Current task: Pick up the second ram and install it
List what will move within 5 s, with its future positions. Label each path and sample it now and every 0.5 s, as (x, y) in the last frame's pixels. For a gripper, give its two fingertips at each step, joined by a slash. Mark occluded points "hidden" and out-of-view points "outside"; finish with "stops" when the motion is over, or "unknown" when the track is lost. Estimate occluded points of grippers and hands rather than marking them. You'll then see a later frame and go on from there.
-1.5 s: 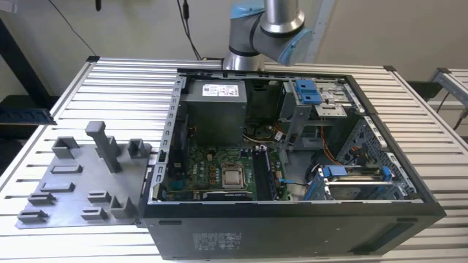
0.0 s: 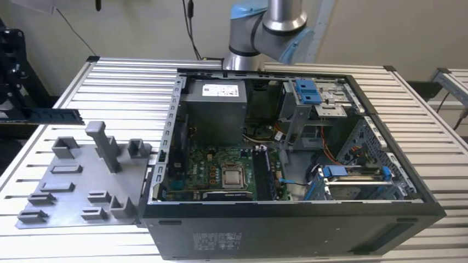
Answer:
RAM stick: (29, 116) (44, 116) (60, 116) (76, 116) (91, 116) (107, 116) (122, 116) (137, 116) (153, 116) (167, 116) (182, 116)
gripper: (27, 117)/(25, 119) (41, 117)/(40, 119) (58, 117)/(57, 119) (74, 117)/(73, 119) (89, 116)/(88, 119) (104, 116)/(104, 119) (120, 116)/(119, 118) (134, 116)/(133, 118) (149, 116)/(148, 118) (164, 116)/(164, 118) (179, 116)/(178, 118)

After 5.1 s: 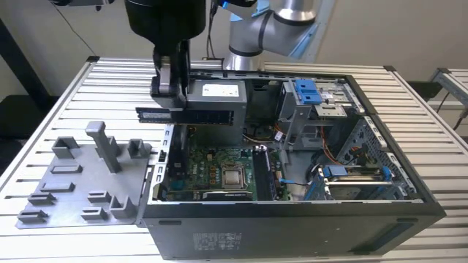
RAM stick: (185, 116) (199, 116) (213, 116) (227, 116) (242, 116) (256, 116) (271, 117) (285, 117) (293, 117) (294, 116) (292, 112)
gripper: (181, 116)/(181, 118) (196, 115)/(195, 118) (210, 115)/(210, 117) (224, 115)/(224, 117) (239, 115)/(239, 117) (255, 115)/(255, 117) (270, 115)/(270, 117) (282, 115)/(283, 117) (288, 115)/(288, 117) (288, 114)/(288, 116) (286, 110)/(287, 112)

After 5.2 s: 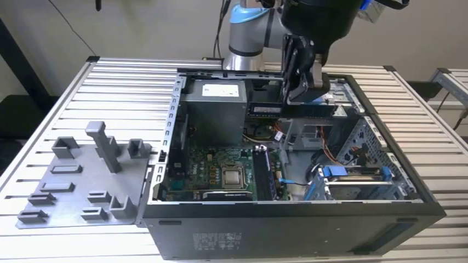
RAM stick: (292, 110) (290, 104) (288, 98) (287, 93) (286, 89) (284, 86) (283, 83) stops
gripper: (286, 108)/(286, 110) (284, 101)/(284, 103) (282, 95)/(282, 96) (280, 88)/(280, 90) (278, 83)/(279, 85) stops

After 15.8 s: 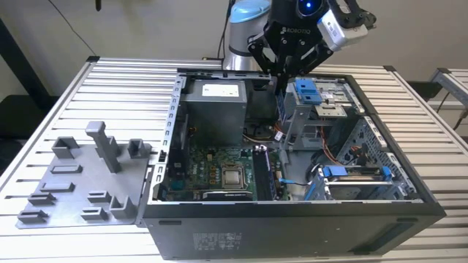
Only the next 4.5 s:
RAM stick: (279, 94) (280, 99) (280, 103) (281, 108) (281, 112) (281, 116) (281, 119) (280, 122) stops
gripper: (279, 91)/(277, 91) (279, 95)/(277, 94) (279, 98)/(277, 98) (279, 100)/(277, 100) (279, 103)/(277, 103) (280, 106)/(278, 106) (280, 109)/(277, 109) stops

